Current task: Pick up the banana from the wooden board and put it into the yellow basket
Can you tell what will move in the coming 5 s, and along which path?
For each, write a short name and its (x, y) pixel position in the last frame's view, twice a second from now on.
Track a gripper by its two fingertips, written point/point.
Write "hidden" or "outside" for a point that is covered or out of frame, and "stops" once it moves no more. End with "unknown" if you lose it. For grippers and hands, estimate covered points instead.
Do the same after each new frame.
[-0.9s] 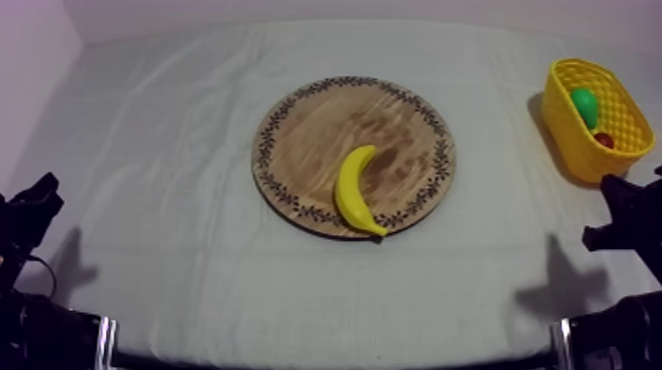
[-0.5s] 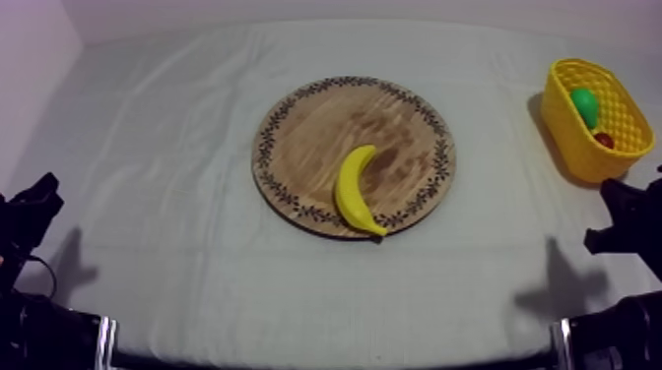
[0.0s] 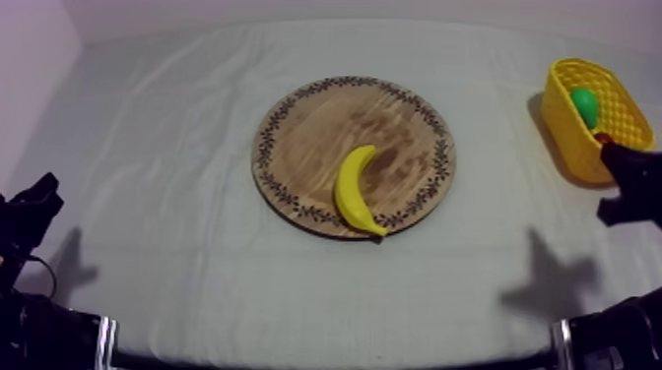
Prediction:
yellow banana: (354, 192) (354, 192) (354, 192) (354, 192) (354, 192) (354, 192) (354, 192) (361, 187) (430, 150) (515, 106) (599, 61)
robot's right gripper: (615, 157)/(615, 157) (558, 29)/(558, 29) (412, 59)/(413, 58) (386, 145)/(389, 143) (363, 172)/(429, 137) (347, 174)/(412, 140) (335, 187)/(394, 152) (337, 181)/(373, 155) (358, 155)/(379, 140) (463, 38)/(486, 28) (578, 50)/(599, 46)

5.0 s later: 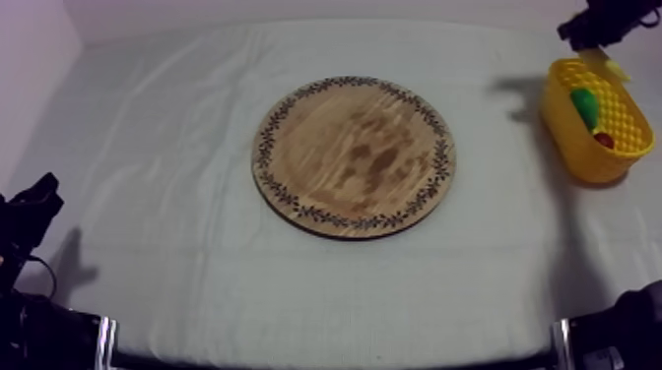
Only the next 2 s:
yellow banana: (599, 61) (600, 82) (600, 103) (601, 122) (600, 133)
robot's right gripper: (578, 50)/(599, 46) (609, 102)/(628, 98) (594, 113)/(627, 107) (638, 97)/(640, 97) (655, 146)/(655, 146)

